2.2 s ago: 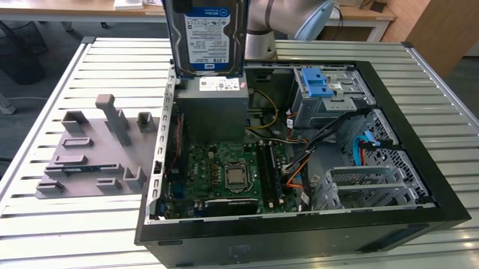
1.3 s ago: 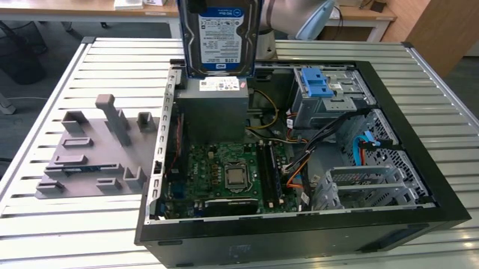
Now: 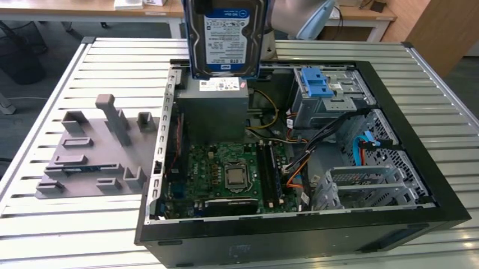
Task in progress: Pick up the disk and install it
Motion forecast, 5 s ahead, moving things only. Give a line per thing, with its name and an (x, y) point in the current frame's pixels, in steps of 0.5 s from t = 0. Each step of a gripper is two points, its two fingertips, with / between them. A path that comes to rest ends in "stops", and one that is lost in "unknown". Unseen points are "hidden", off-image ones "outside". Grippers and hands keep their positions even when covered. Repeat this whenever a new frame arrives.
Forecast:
hard disk in blue caddy: (226, 32) (231, 33) (237, 34) (246, 35) (255, 35) (257, 37) (259, 38) (261, 40) (262, 42) stops
gripper: (203, 5)/(203, 15) (205, 6)/(205, 16) (215, 6)/(215, 16) (226, 6)/(227, 16) (232, 7)/(234, 17) (235, 9)/(237, 19) (237, 11)/(238, 22) (237, 12)/(238, 23) (239, 13)/(240, 24) (240, 14)/(242, 25) (242, 16)/(243, 27)

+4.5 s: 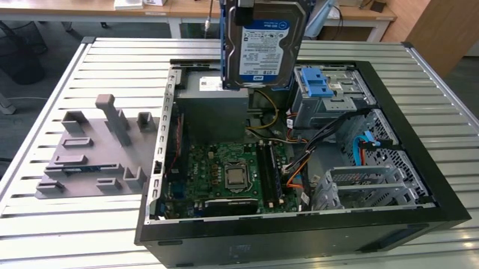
hard disk in blue caddy: (263, 43) (265, 44) (267, 45) (271, 45) (275, 45) (278, 46) (279, 46) (279, 48) (281, 51) (282, 55) (284, 58)
gripper: (240, 14)/(242, 25) (242, 16)/(243, 27) (245, 17)/(246, 28) (253, 17)/(255, 29) (255, 17)/(257, 29) (255, 17)/(258, 29) (256, 18)/(258, 29) (256, 20)/(258, 32) (257, 23)/(259, 35) (258, 27)/(260, 39) (258, 31)/(261, 43)

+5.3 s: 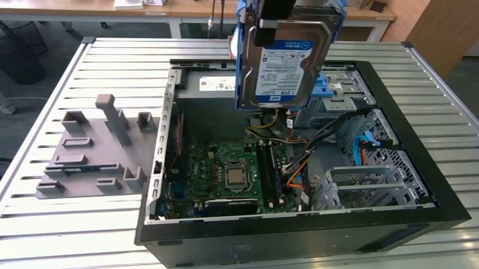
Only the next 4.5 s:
hard disk in blue caddy: (284, 61) (285, 64) (287, 67) (290, 70) (290, 74) (292, 80) stops
gripper: (259, 33)/(261, 46) (260, 36)/(262, 50) (261, 41)/(264, 54) (262, 42)/(265, 57) (263, 47)/(266, 62) (264, 54)/(267, 69) stops

